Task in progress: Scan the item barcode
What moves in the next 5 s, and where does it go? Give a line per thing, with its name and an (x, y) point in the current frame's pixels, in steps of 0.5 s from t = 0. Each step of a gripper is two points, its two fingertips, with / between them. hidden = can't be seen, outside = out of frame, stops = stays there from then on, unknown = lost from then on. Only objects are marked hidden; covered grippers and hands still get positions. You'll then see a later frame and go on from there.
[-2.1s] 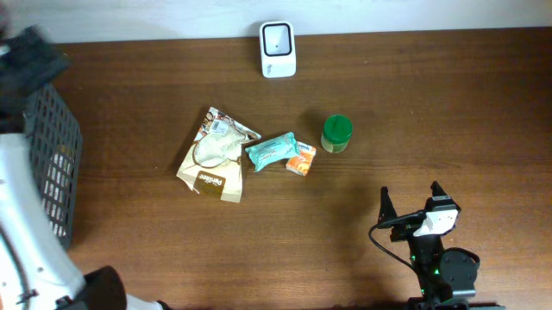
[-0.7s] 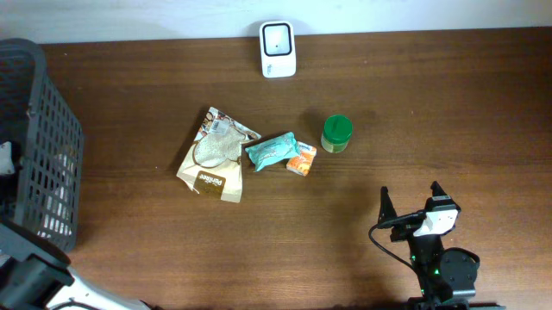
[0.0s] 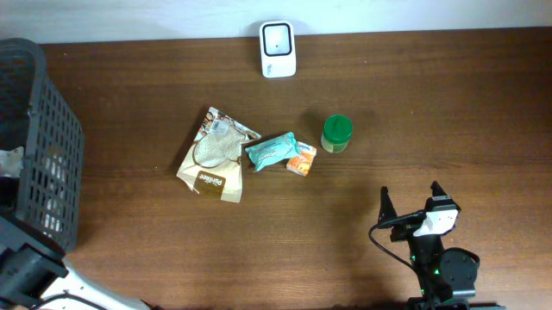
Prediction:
white tube with gold cap: (9, 162) (9, 152) (9, 109) (125, 80) (248, 107) (295, 139) (315, 159) (330, 167) stops
jar with green lid: (336, 133) (336, 133) (336, 133) (336, 133) (336, 133) (337, 133) (341, 134) (349, 134) stops
robot's left gripper: (43, 193)/(58, 186) (41, 188)/(43, 187) outside (131, 71)/(134, 71) (256, 110)/(258, 110) (300, 135)/(302, 135) (306, 155)/(325, 154) (298, 155)/(331, 154) (213, 102)/(256, 104) (99, 110)/(144, 97) (91, 96)/(137, 89)

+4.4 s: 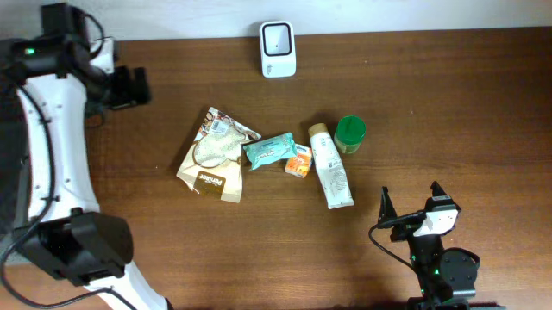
white tube with gold cap: (330, 167) (330, 167) (330, 167) (330, 167) (330, 167) (330, 167) (329, 167) (327, 168) (326, 169) (323, 171) (318, 174)
jar with green lid: (349, 134) (349, 134) (349, 134) (349, 134) (349, 134) (349, 134) (343, 133) (333, 133) (334, 132) (339, 130) (340, 129)
robot's left gripper: (107, 108)/(152, 96) (90, 96)/(137, 89) stops
robot's right gripper: (381, 189)/(426, 186) (381, 189)/(426, 186) (381, 189)/(427, 186) (372, 188)/(417, 177) (355, 167)/(395, 156) (345, 177)/(368, 177) (337, 169)/(353, 170) (330, 176)/(344, 177) (330, 177)/(342, 178) (327, 183)/(327, 183) (331, 175)/(331, 175)

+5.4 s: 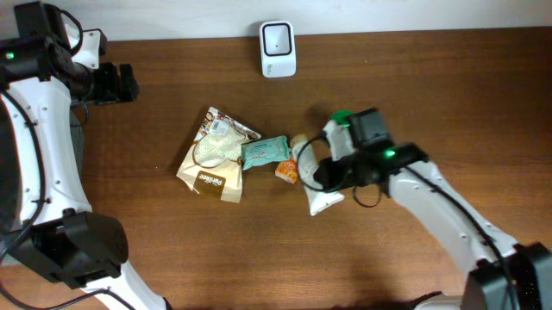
white tube with gold cap: (313, 176) (305, 183) (306, 182) (304, 182) (295, 170) (280, 148) (273, 118) (285, 50) (299, 21) (308, 34) (304, 43)
robot's right gripper: (315, 176)/(315, 176) (304, 194)/(311, 195) (295, 185)/(312, 191) (297, 183)/(299, 184) (294, 175)/(294, 175) (272, 155)/(272, 155) (273, 133)/(273, 133) (292, 74)/(292, 74) (304, 31)/(305, 30) (318, 41)/(319, 41) (314, 49)/(314, 48)

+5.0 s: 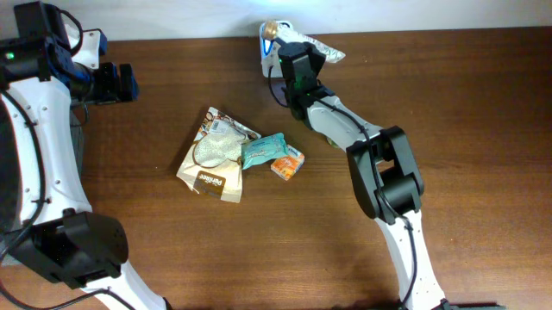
white tube with gold cap: (304, 43) (298, 37) (325, 50) (390, 102) (417, 146) (436, 153) (449, 159) stops
robot's right gripper: (314, 49)/(314, 48) (303, 48)/(303, 48) (308, 45)/(309, 44) (397, 112)/(398, 112) (414, 156)/(415, 156) (430, 156)/(433, 157) (432, 137)/(457, 149) (338, 107)/(376, 94) (324, 125)/(353, 114) (329, 126)/(358, 118) (337, 131)/(352, 129)

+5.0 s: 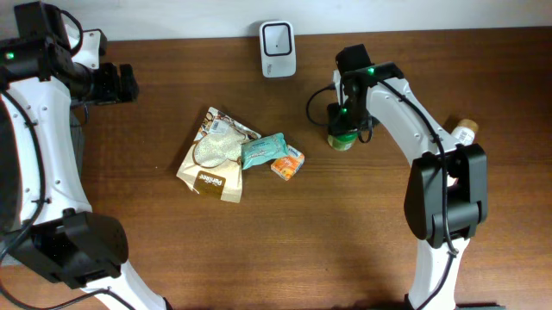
jar with green lid: (343, 132) (340, 133) (337, 134) (336, 134) (335, 135) (333, 137) (331, 138) (329, 139) (307, 121) (280, 95) (287, 91)
robot's right gripper: (337, 131)/(352, 129) (335, 126)/(349, 139) (328, 119)/(349, 149) (318, 106)/(358, 102) (315, 135)/(347, 127) (320, 134)/(348, 127) (322, 135)/(349, 128) (326, 137)/(346, 132) (282, 113)/(298, 112) (289, 80)/(291, 90) (284, 90)/(291, 96)

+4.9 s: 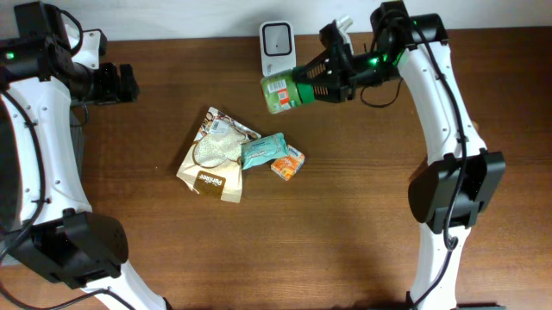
jar with green lid: (287, 91) hidden hidden hidden hidden (288, 85) (308, 122) (370, 129) (440, 137) (446, 138) (446, 138)
robot's right gripper: (291, 82)/(294, 91) (272, 64)/(291, 56) (275, 29)/(288, 13) (282, 32)/(289, 14) (281, 38)/(290, 20) (275, 62)/(291, 46) (290, 129)/(306, 119) (363, 113)/(385, 113) (434, 130)/(453, 138) (431, 127)/(467, 145) (375, 89)/(414, 98)

